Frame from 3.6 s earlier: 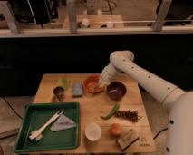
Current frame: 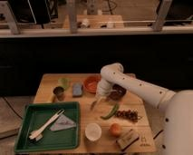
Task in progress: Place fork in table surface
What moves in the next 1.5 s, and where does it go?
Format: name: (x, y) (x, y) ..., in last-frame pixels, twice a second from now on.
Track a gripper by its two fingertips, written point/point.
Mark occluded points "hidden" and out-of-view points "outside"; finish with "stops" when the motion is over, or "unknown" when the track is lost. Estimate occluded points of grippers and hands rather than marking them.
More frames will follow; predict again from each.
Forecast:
wooden fork: (93, 106) (93, 106) (92, 109) (92, 110)
robot's right gripper: (97, 102)/(97, 101) (96, 103)/(96, 102) (95, 105)/(94, 104) (96, 108)/(93, 105)

